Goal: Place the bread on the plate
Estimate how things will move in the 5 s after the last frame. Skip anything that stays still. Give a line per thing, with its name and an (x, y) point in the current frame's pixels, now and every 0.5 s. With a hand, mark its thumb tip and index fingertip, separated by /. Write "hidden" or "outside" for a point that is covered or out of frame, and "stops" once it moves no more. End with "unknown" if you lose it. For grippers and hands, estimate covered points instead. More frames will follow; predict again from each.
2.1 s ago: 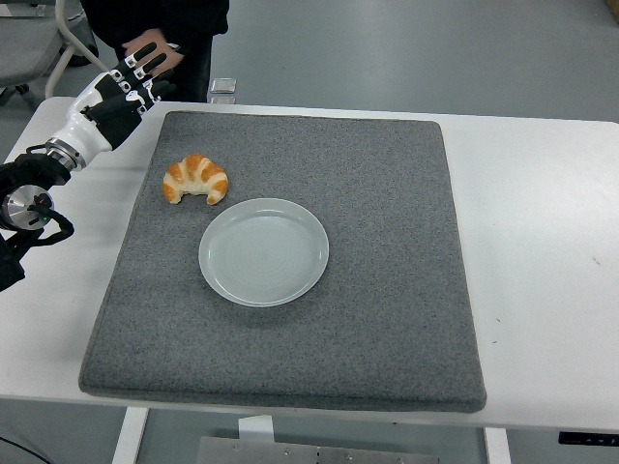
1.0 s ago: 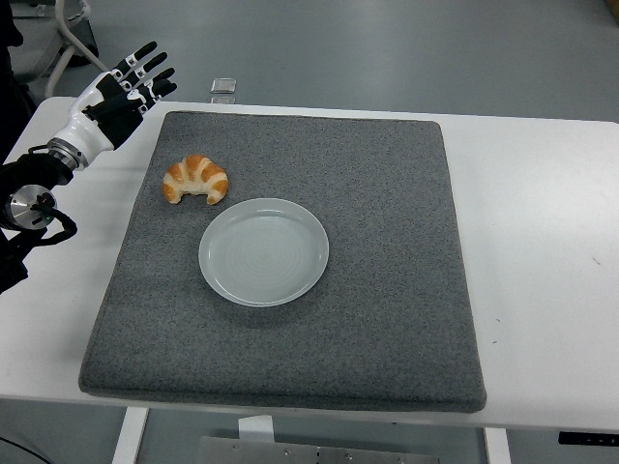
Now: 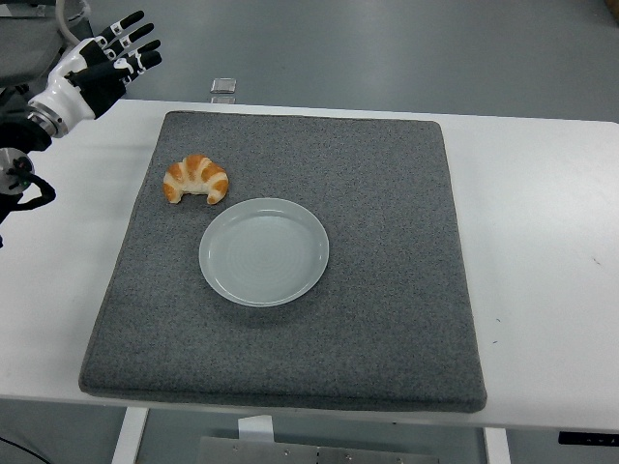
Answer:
croissant: (195, 179) (195, 179) (195, 179) (195, 179) (196, 179) (197, 179) (160, 129) hidden hidden (276, 155) (255, 237)
white and black robot hand: (160, 59)/(143, 14) (172, 75)/(176, 27) (181, 168)/(198, 102) (197, 196)/(211, 128) (202, 200)/(213, 139) (209, 196)/(222, 159) (174, 140)/(183, 111) outside outside (283, 175)/(314, 150) (261, 253)/(286, 229)

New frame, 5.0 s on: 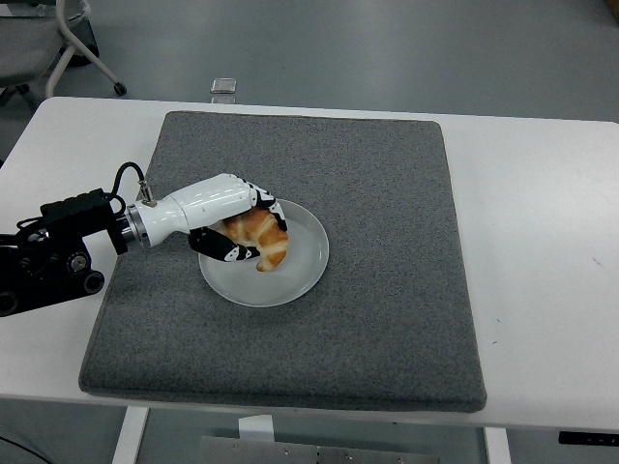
croissant: (254, 237) (262, 243) (252, 245) (255, 245) (259, 233) (266, 230) (278, 216) (284, 239) stops
white and black robot hand: (260, 252)/(285, 229) (270, 259)/(295, 236) (260, 259)/(282, 234) (264, 261)/(290, 232) (270, 249)/(296, 217) (268, 264)/(302, 200) (273, 215)/(299, 138) (260, 103)/(254, 11) (166, 43)/(140, 0) (172, 79)/(151, 25) (156, 87)/(131, 32)

